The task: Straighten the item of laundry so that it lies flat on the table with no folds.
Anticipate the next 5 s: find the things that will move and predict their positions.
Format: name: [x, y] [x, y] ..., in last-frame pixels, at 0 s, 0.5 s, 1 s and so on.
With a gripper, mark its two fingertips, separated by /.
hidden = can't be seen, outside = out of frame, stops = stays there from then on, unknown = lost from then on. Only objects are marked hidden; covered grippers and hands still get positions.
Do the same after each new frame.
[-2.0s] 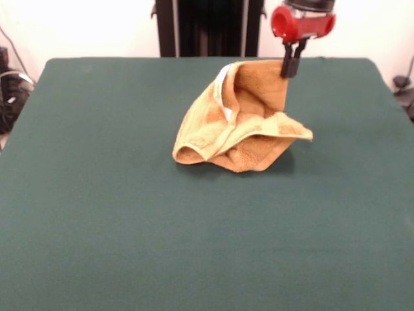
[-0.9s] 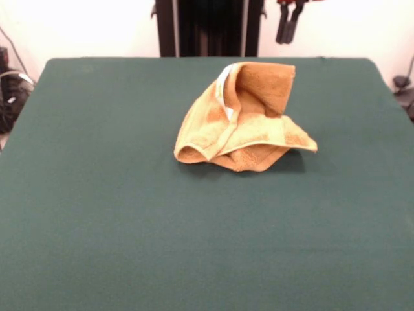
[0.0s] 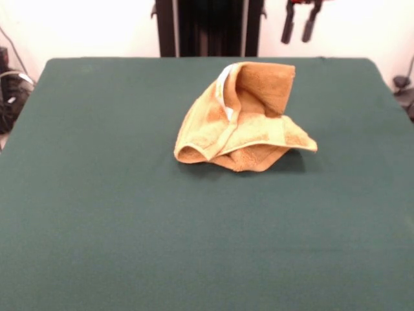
gripper: [305, 42]/[293, 43] [303, 50]/[285, 52] [309, 65]/[293, 68] [316, 80]/[302, 84] [311, 83]/[297, 88] [302, 62]/[285, 65] [313, 50]/[296, 51] [315, 50]/[297, 52] [304, 56]/[286, 58] [295, 62]/[279, 65] [286, 71]/[271, 74]

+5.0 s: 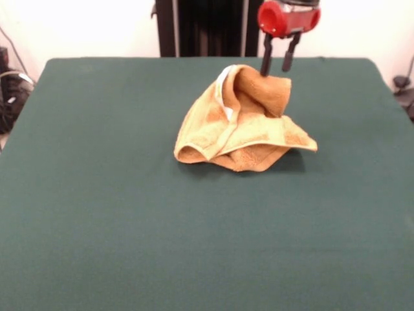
gripper: [287, 70]/[272, 73] [278, 78]/[263, 82] [268, 78]/[251, 81] [271, 67]/[251, 68] [276, 68]/[257, 70] [288, 79]/[272, 82] [279, 84]/[262, 87] [274, 91]/[257, 95] [267, 105]/[258, 107] [261, 107]/[261, 107] [263, 78]/[263, 78]

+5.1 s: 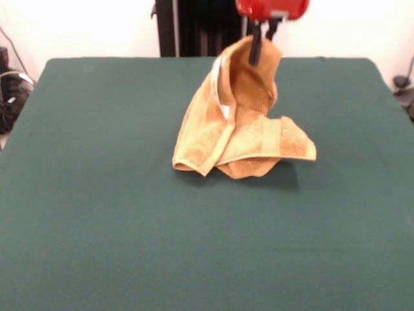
orange towel: [239, 115] [235, 91] [245, 63] [253, 40] [242, 63] [208, 109] [210, 126] [212, 129] [226, 120] [261, 113] [278, 118]
gripper: [262, 64]/[262, 64] [261, 20]/[261, 20] outside outside outside [214, 44]/[214, 44] [212, 81]/[212, 81] [233, 92]/[233, 92] [283, 91]/[283, 91] [335, 85]/[335, 85] [353, 102]/[353, 102]

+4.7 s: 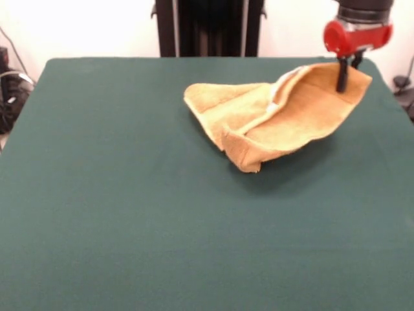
orange towel: [278, 112] [278, 121] [289, 121] [324, 119] [336, 119] [331, 120] [313, 109] [263, 104] [237, 116] [236, 124] [210, 121]
gripper: [348, 90]/[348, 90] [348, 110]/[348, 110] [350, 113]/[350, 113] [400, 98]/[400, 98] outside [396, 96]/[396, 96] [356, 52]/[356, 52] [245, 28]/[245, 28] [181, 69]/[181, 69] [185, 105]/[185, 105] [152, 72]/[152, 72]

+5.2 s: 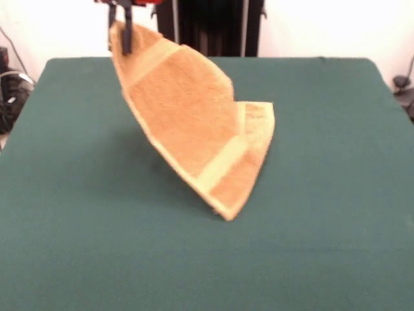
orange towel: [193, 119] [168, 120] [164, 126] [170, 136] [171, 141] [173, 144] [166, 161] [160, 171] [158, 174] stops
gripper: [127, 54]/[127, 54] [104, 43]/[104, 43] [101, 59]/[101, 59] [123, 95]/[123, 95] [131, 106]/[131, 106] [124, 107]/[124, 107] [116, 119]/[116, 119] [147, 136]/[115, 140] [150, 139]/[118, 144] [153, 120]/[120, 124] [168, 121]/[139, 126]

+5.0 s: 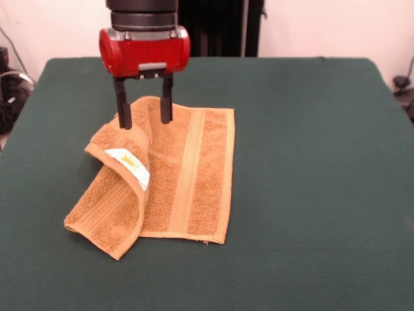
orange towel: [158, 174] [158, 174] [158, 174] [158, 174] [158, 174] [159, 174] [159, 175] [159, 175] [157, 171] [155, 162] [153, 148]
gripper: [168, 121]/[139, 126] [168, 129]/[140, 133] [161, 122]/[132, 125] [148, 125]/[121, 128] [146, 124]/[121, 127] [150, 134]/[127, 137] [155, 142]/[137, 145] [147, 143]/[147, 143] [138, 136]/[138, 136] [128, 110]/[128, 110] [125, 88]/[124, 88]

